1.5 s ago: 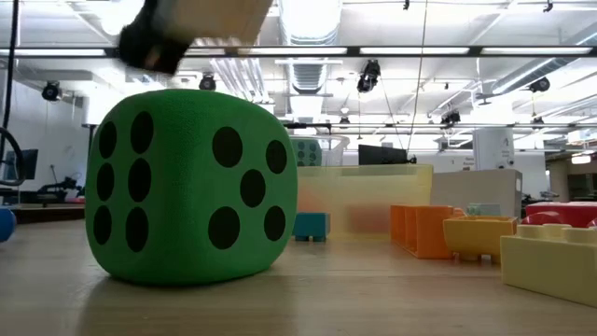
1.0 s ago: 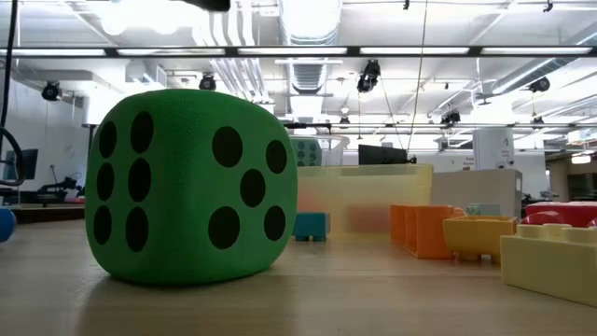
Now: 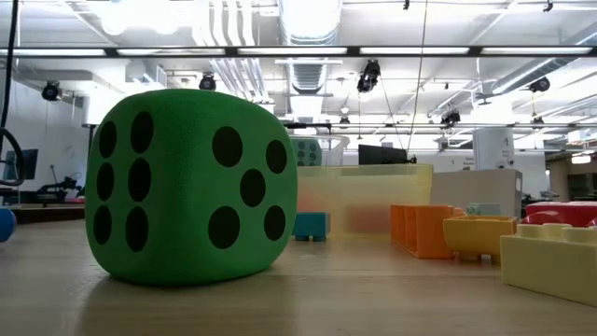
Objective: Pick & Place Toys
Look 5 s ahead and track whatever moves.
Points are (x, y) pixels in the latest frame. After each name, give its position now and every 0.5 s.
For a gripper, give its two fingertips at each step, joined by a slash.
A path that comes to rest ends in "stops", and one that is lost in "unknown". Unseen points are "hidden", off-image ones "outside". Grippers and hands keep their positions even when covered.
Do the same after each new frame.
robot's left gripper: outside outside outside outside outside (169, 15)/outside (171, 21)/outside (171, 21)/outside (163, 23)/outside (162, 24)/outside (160, 30)/outside
robot's right gripper: outside outside outside outside outside outside (444, 85)/(449, 85) (424, 134)/(430, 135) (438, 157)/(445, 158) (447, 177)/(453, 178) (443, 181)/(449, 182)

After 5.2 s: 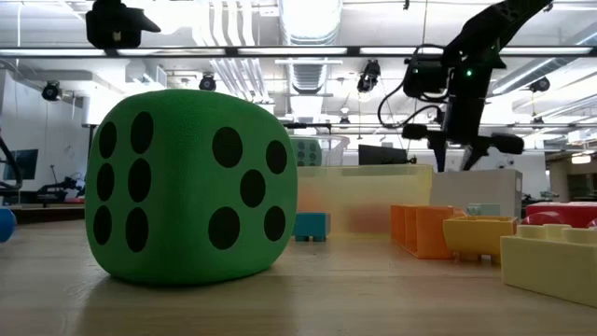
pale green cube: (484, 219) (484, 219) (484, 219) (484, 219) (484, 219) (484, 219) (484, 219) (484, 219) (486, 215) (463, 153) (413, 133)
robot's left gripper: (160, 30)/outside (159, 30)/outside (159, 31)/outside (153, 36)/outside (148, 56)/(157, 5) (152, 59)/(164, 9) (152, 58)/(166, 9) (151, 59)/(166, 9) (152, 59)/(166, 9) (152, 59)/(166, 9) (157, 63)/(165, 15)
robot's right gripper: (442, 183)/(455, 185) (437, 184)/(461, 187) (442, 185)/(467, 188) (440, 182)/(464, 185) (427, 119)/(449, 125) (470, 138)/(499, 144) (458, 196)/(489, 198) (465, 215)/(498, 218) (479, 221)/(491, 222) (480, 174)/(490, 175) (385, 111)/(391, 113)

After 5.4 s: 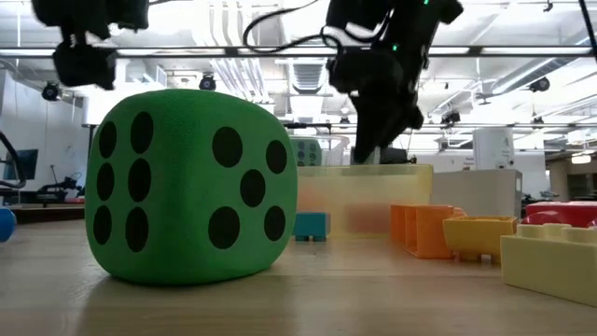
blue cylinder: (2, 225) (2, 225) (2, 225) (2, 225) (2, 225) (2, 225) (2, 225) (2, 225) (2, 225) (7, 213) (97, 111)
robot's left gripper: (113, 88)/(107, 40) (90, 103)/(86, 55) (91, 102)/(88, 54) (92, 101)/(90, 53) (92, 101)/(90, 53) (82, 119)/(83, 74) outside outside outside outside (84, 141)/(95, 126)
robot's right gripper: (360, 162)/(364, 164) (348, 191)/(352, 192) (335, 203)/(339, 203) (339, 218)/(343, 218) (340, 218)/(346, 219) (330, 189)/(347, 193) (335, 103)/(355, 114) (338, 71)/(359, 87) (348, 73)/(368, 88) (353, 75)/(372, 89) (356, 63)/(375, 80)

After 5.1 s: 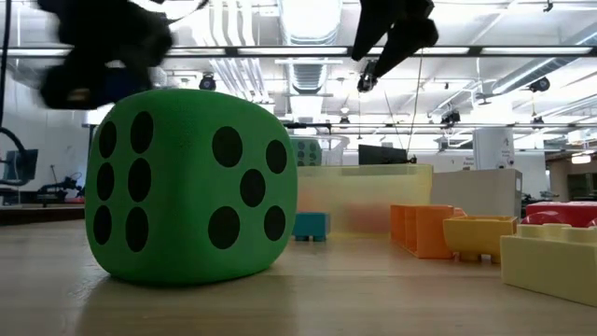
blue cylinder: (119, 86) hidden hidden (268, 117) hidden hidden hidden hidden hidden hidden hidden
robot's left gripper: (136, 118)/(148, 101) (236, 124)/(245, 110) (254, 123)/(263, 109) (258, 157)/(266, 149) (257, 166)/(262, 164) (246, 182)/(250, 181) (251, 180)/(256, 179) (248, 192)/(253, 191) (244, 194)/(251, 189) (240, 196)/(259, 179) (258, 152)/(283, 116)
robot's right gripper: (357, 60)/(376, 76) (377, 42)/(396, 57) (385, 54)/(403, 63) (385, 54)/(403, 63) (385, 52)/(403, 62) (386, 51)/(403, 61) (386, 49)/(403, 60) stops

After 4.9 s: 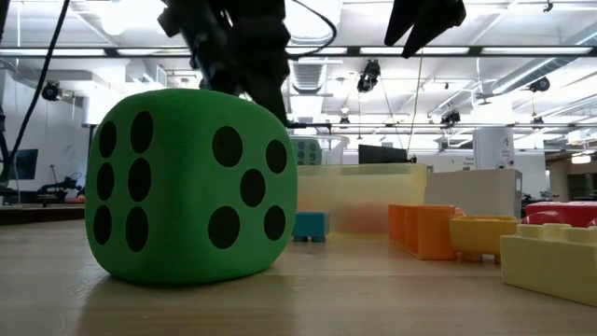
translucent yellow bin: (331, 202) (331, 202) (331, 202) (337, 202) (351, 202) (363, 203) (363, 203) (364, 203) (371, 203) stops
robot's left gripper: (258, 161)/(283, 126) (202, 153)/(237, 134) (155, 184)/(189, 175) (175, 192)/(200, 184) (192, 199)/(217, 192) (208, 193)/(231, 185) (216, 198)/(239, 191) (222, 197)/(250, 187) (212, 202)/(255, 186) (211, 204)/(253, 188) (212, 207)/(254, 192)

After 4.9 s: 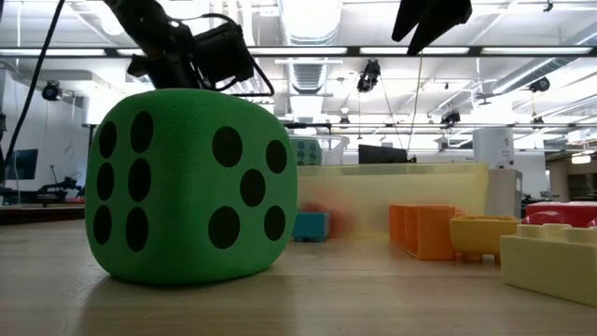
teal block: hidden hidden hidden hidden hidden hidden (250, 97) (272, 113) hidden hidden hidden
robot's left gripper: (213, 203)/(255, 187) (213, 223)/(257, 210) (220, 221)/(259, 209) (231, 217)/(251, 211) (234, 217)/(249, 213) (217, 193)/(229, 189) (237, 111)/(247, 99) (269, 117)/(277, 102) (275, 153)/(278, 144) (276, 174)/(277, 170) (272, 184)/(273, 181)
robot's right gripper: (396, 42)/(410, 56) (396, 42)/(410, 56) (396, 42)/(410, 56) (396, 42)/(410, 56) (396, 42)/(410, 56) (396, 42)/(410, 56) (392, 41)/(408, 56) (387, 39)/(413, 58) (391, 28)/(417, 51) (394, 29)/(419, 53) (408, 7)/(431, 38)

